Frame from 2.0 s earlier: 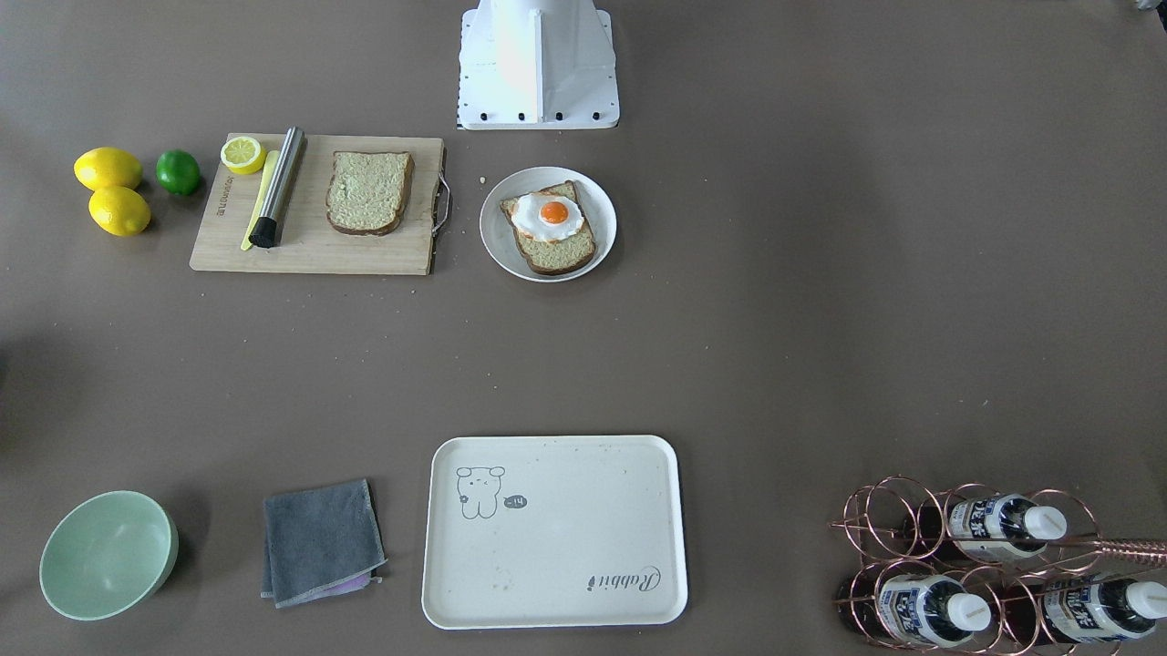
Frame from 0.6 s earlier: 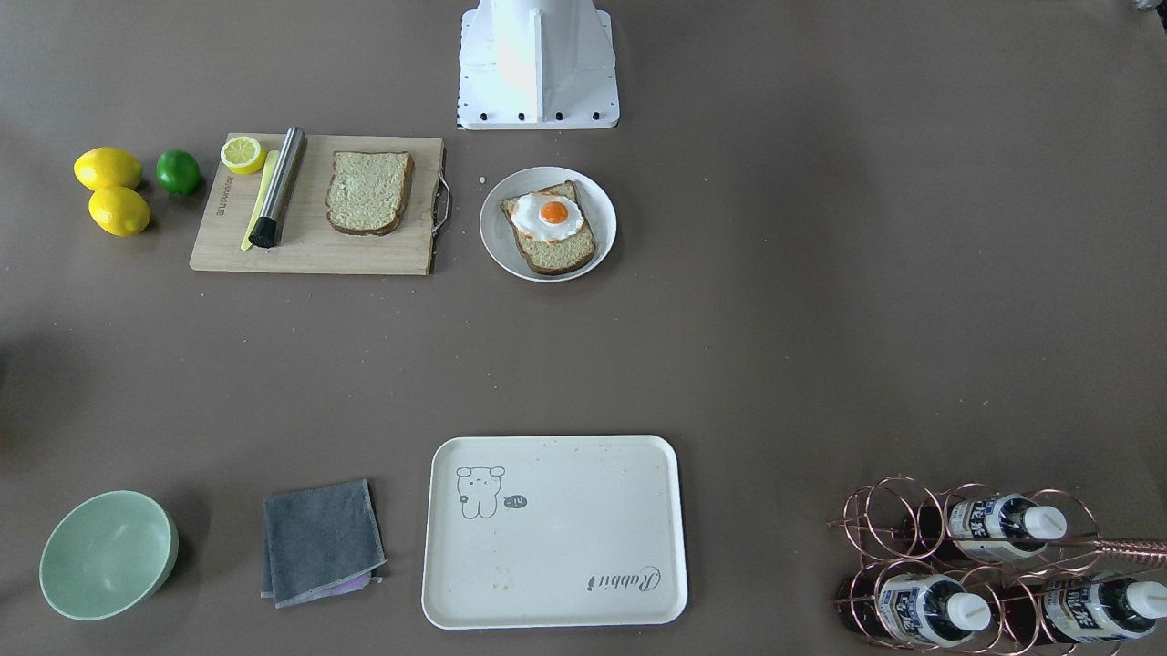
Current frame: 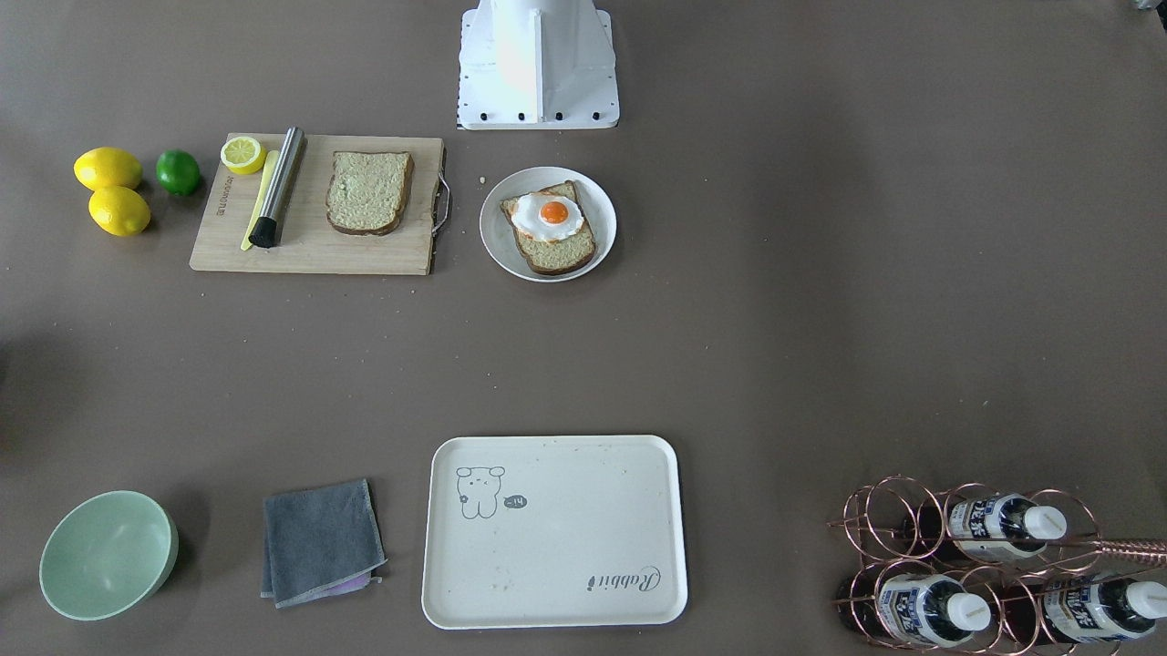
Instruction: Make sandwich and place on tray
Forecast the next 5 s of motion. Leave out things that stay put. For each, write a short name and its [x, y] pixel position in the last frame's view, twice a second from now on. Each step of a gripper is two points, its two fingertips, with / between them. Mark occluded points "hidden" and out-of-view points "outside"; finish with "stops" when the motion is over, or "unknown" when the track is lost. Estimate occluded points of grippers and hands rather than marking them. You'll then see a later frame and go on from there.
plain bread slice: [368, 191] [368, 191] [368, 191] [368, 191] [368, 191] [368, 191] [368, 191] [374, 191] [393, 190] [411, 189] [448, 188]
robot's right gripper: outside outside outside [96, 208]/[40, 219] [222, 193]/[168, 205] [328, 193]/[276, 201] [344, 197]/[304, 203] [347, 199]/[312, 204] [338, 202]/[332, 203] [348, 194]/[344, 194] [421, 191]/[417, 193]

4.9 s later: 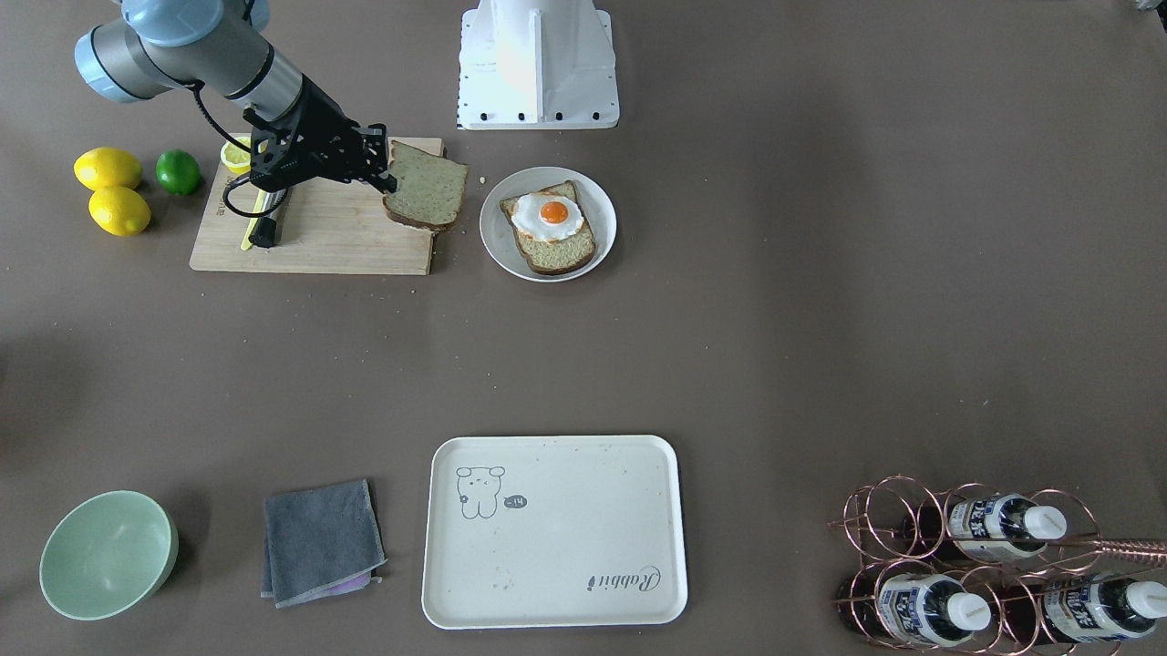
plain bread slice: [425, 188] [511, 190] [557, 193] stops
robot's left gripper: outside outside outside outside outside outside/[1141, 183] [1024, 220]/[970, 204] [856, 223]/[804, 212] [745, 210]/[694, 202] [672, 195]/[623, 190] [642, 193]/[602, 190]
robot's right gripper: [393, 188]/[389, 190] [491, 191]/[488, 193] [524, 210]/[521, 212] [525, 210]/[520, 213] [533, 210]/[521, 216] [532, 213]/[492, 230] [475, 215]/[423, 234] [397, 233]/[345, 247] [310, 239]/[258, 253] [261, 234]/[209, 250] [240, 235]/[188, 251]

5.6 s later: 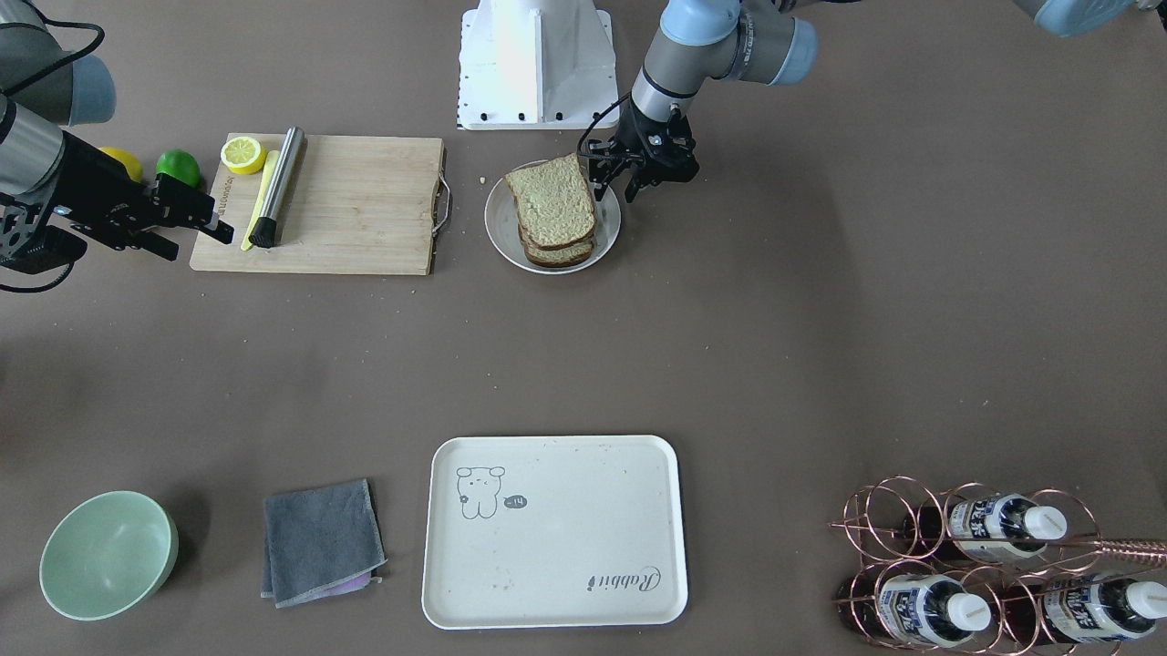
plain bread slice: [552, 200] [548, 192] [551, 214] [563, 269] [565, 397] [567, 510] stops
round white plate: [552, 217] [550, 211] [555, 235] [568, 291] [572, 417] [575, 528] stops
bread slice with egg topping: [552, 222] [546, 215] [550, 239] [563, 297] [566, 422] [569, 532] stops
robot's left gripper: [627, 200]/[596, 198] [621, 203]/[599, 202] [611, 203]/[609, 203] [637, 271]/[635, 271] [651, 428]/[649, 428] [654, 501]/[642, 503] [709, 489]/[645, 500] [872, 399]/[793, 399] [1092, 336]/[999, 322] outside outside
robot's right gripper: [231, 238]/[179, 253] [230, 238]/[178, 253] [229, 237]/[177, 252] [208, 236]/[157, 252] [196, 226]/[146, 244] [199, 223]/[148, 242] [194, 229]/[143, 246] [87, 268]/[24, 282] outside outside outside

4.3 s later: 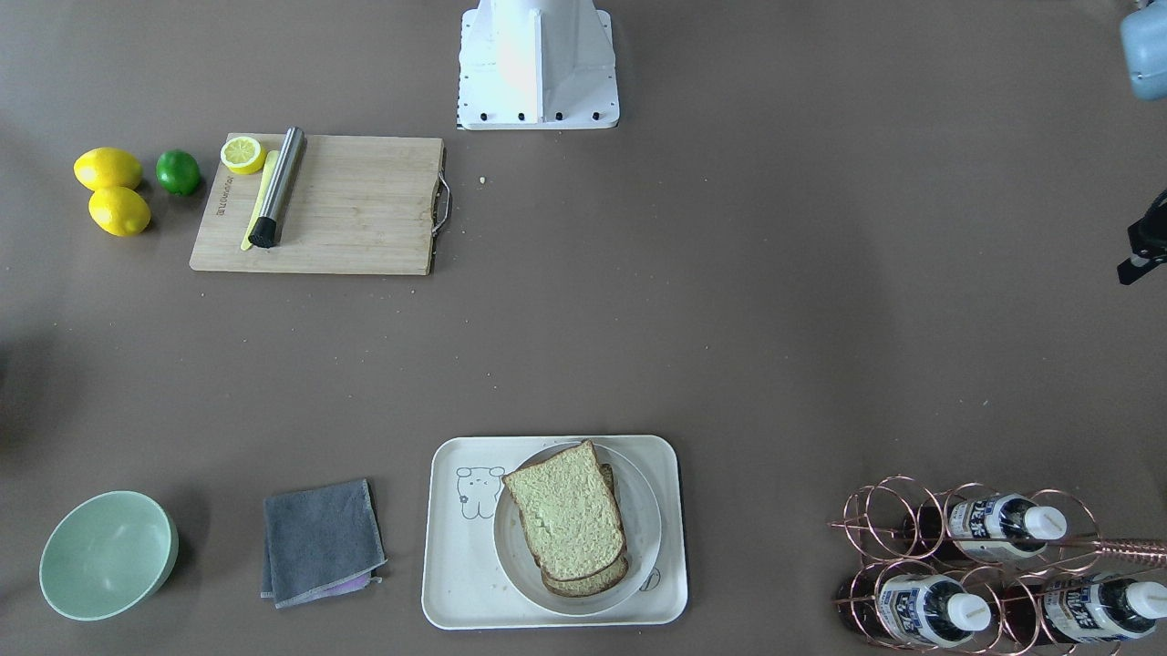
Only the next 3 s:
robot's left gripper: outside/[1114, 288] outside outside outside outside outside outside

